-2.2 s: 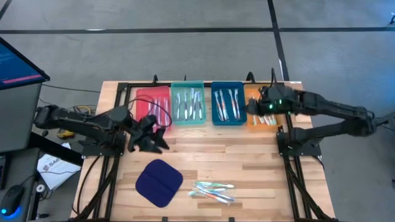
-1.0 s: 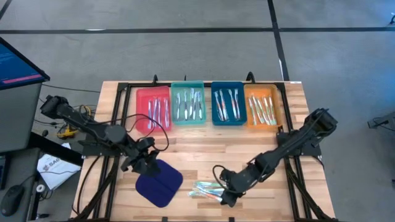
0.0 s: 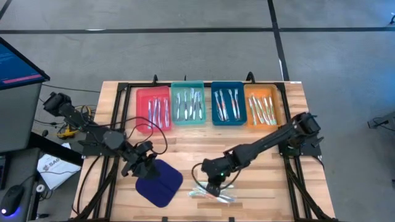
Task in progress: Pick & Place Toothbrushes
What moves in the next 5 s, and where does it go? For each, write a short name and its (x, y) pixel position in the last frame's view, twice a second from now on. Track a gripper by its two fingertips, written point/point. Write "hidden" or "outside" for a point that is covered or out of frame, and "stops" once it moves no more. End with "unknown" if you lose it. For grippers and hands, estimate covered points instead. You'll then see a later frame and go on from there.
green wrapped toothbrush: (214, 185) (214, 185) (214, 185) (214, 185) (214, 185) (214, 185) (214, 186) (215, 181) (208, 172) (219, 142) (245, 107)
robot's right gripper: (208, 186)/(208, 185) (213, 192)/(214, 191) (216, 187)/(217, 182) (217, 186)/(218, 179) (217, 185)/(218, 179) (215, 187)/(217, 179) (217, 190)/(218, 181) (218, 181)/(219, 177) (211, 178)/(211, 177) (214, 141)/(215, 141) (244, 104)/(245, 104)

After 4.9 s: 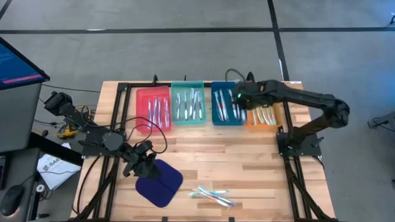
green wrapped toothbrush: (241, 107) (260, 106) (269, 108) (272, 110) (271, 111) (271, 111) (271, 111) hidden (271, 111) stops
robot's left gripper: (161, 176)/(156, 179) (171, 156)/(169, 158) (175, 145)/(173, 147) (175, 144)/(174, 145) (175, 144)/(174, 145) (176, 144)/(174, 145) (176, 143)/(174, 145) (175, 146)/(172, 148) (169, 160)/(166, 163) (162, 174)/(158, 177) (161, 175)/(156, 179)
robot's right gripper: (240, 105)/(240, 105) (257, 105)/(258, 105) (270, 108)/(270, 108) (272, 114)/(273, 114) (268, 113)/(275, 113) (261, 97)/(270, 98) (246, 100)/(252, 99) (230, 119)/(233, 117) (218, 151)/(219, 150) (207, 206)/(206, 206) (218, 220)/(218, 218)

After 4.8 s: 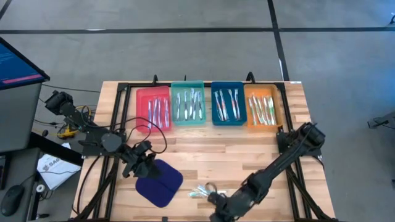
orange wrapped toothbrush: (212, 197) (212, 197) (212, 197) hidden hidden hidden hidden hidden hidden hidden (220, 198)
robot's right gripper: outside (213, 210)/(213, 209) (214, 208)/(216, 205) (212, 204)/(213, 201) (213, 201)/(214, 197) (220, 191)/(220, 185) (220, 193)/(221, 186) (219, 193)/(219, 186) (223, 195)/(224, 188) (225, 195)/(226, 192) (222, 198)/(222, 197)

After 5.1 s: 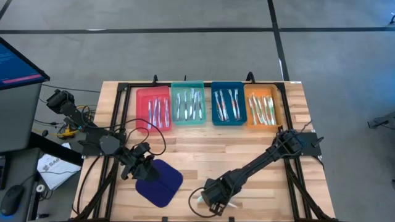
orange wrapped toothbrush: (220, 198) (214, 188) (216, 129) (220, 106) (224, 96) (227, 95) (228, 97) (226, 100) (225, 103) stops
robot's left gripper: (160, 177)/(155, 181) (160, 177)/(155, 181) (160, 177)/(155, 180) (163, 172)/(159, 175) (173, 152)/(170, 154) (173, 152)/(170, 154) (175, 147)/(172, 149) stops
robot's right gripper: (220, 200)/(220, 199) (216, 195)/(216, 195) (214, 134)/(215, 134) (224, 90)/(225, 90) (223, 94)/(223, 94) (228, 98)/(228, 98) (228, 99)/(228, 99) (232, 103)/(232, 103) (228, 107)/(229, 107) (222, 102)/(226, 101) (219, 88)/(224, 87)

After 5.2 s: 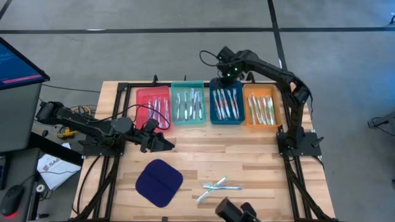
robot's left gripper: (175, 147)/(172, 149) (168, 162)/(164, 163) (156, 182)/(150, 184) (150, 190)/(143, 192) (153, 186)/(147, 189) (155, 183)/(150, 186) (158, 180)/(153, 182) (158, 179)/(153, 182) (162, 172)/(158, 175) (169, 157)/(167, 160) (160, 168)/(152, 171)
robot's right gripper: (218, 89)/(223, 87) (216, 119)/(220, 116) (202, 150)/(205, 148) (194, 165)/(196, 164) (202, 183)/(203, 183) (201, 181)/(202, 181) (203, 189)/(204, 188) (232, 188)/(232, 186) (229, 193)/(230, 185) (233, 199)/(233, 191) (229, 200)/(230, 193)

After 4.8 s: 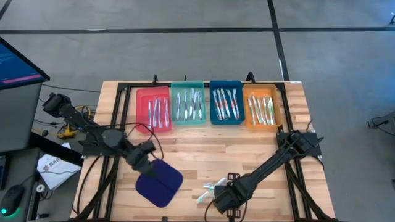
robot's left gripper: (160, 178)/(158, 175) (166, 161)/(161, 171) (184, 139)/(184, 149) (180, 144)/(180, 153) (180, 143)/(180, 153) (180, 146)/(179, 155) (170, 160)/(166, 169) (158, 153)/(153, 160) (158, 156)/(152, 163) (157, 157)/(151, 161) (127, 175)/(116, 178)
robot's right gripper: (230, 202)/(231, 194) (228, 201)/(228, 194) (226, 201)/(227, 194) (228, 194)/(229, 187) (225, 197)/(227, 191) (219, 200)/(227, 201) (210, 186)/(219, 191) (189, 181)/(196, 182) (184, 191)/(191, 192) (182, 182)/(188, 185) (179, 169)/(184, 175)

